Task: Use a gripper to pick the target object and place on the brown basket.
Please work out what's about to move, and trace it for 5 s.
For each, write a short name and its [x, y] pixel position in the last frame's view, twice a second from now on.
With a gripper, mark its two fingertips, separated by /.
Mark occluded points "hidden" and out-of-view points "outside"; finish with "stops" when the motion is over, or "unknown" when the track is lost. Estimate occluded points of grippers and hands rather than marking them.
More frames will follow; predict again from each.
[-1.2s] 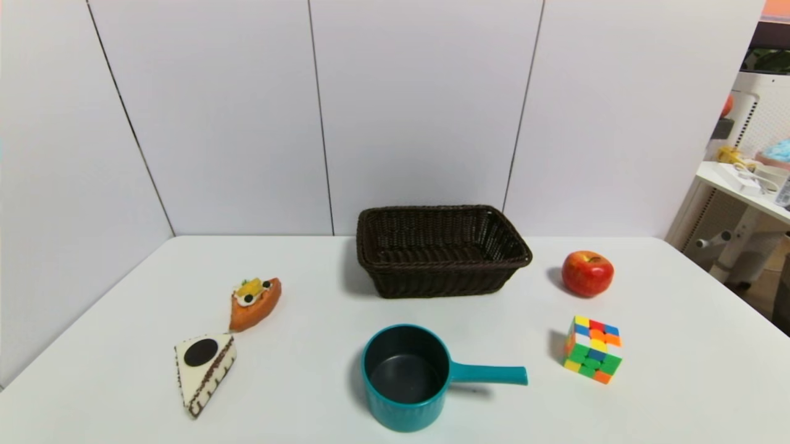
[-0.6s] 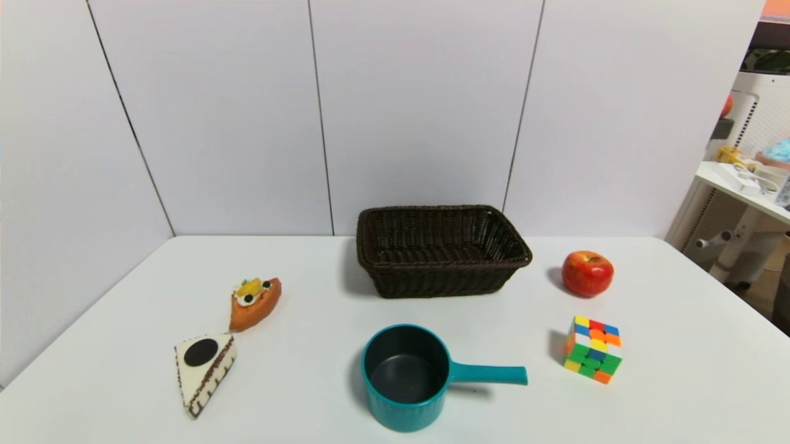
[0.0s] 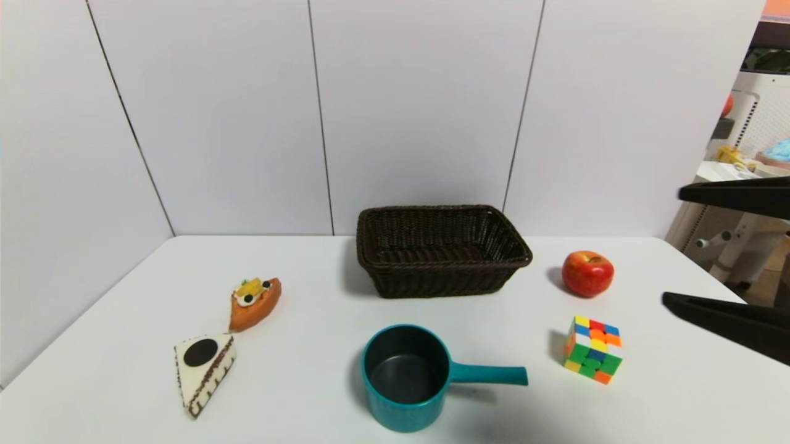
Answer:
teal saucepan: [422, 376] [422, 376] [422, 376] [422, 376] [422, 376] [422, 376] [426, 371] [421, 351] [426, 254] [429, 211] [423, 227]
robot's right gripper: [660, 291]/[677, 195] [475, 429]/[469, 306] outside/[437, 375] outside/[432, 367] outside/[417, 370] outside/[400, 367] [395, 419]/[398, 392] [390, 393]/[391, 388] [380, 272]/[382, 268] [414, 190]/[416, 187] [410, 218]/[418, 205]

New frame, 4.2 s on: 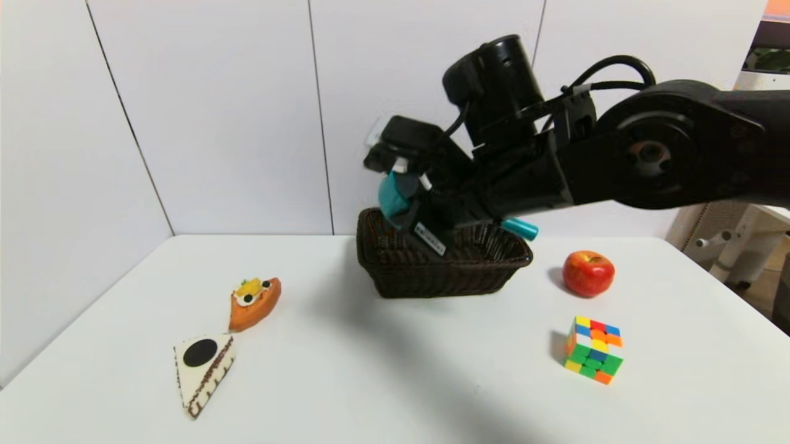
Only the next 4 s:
teal saucepan: [432, 201] [427, 217] [421, 233] [416, 248] stops
robot's right gripper: [397, 213]/[399, 209] [412, 198]/[414, 195] [409, 226]/[422, 204] [439, 220]/[465, 188] [608, 311]/[658, 279] outside outside outside outside

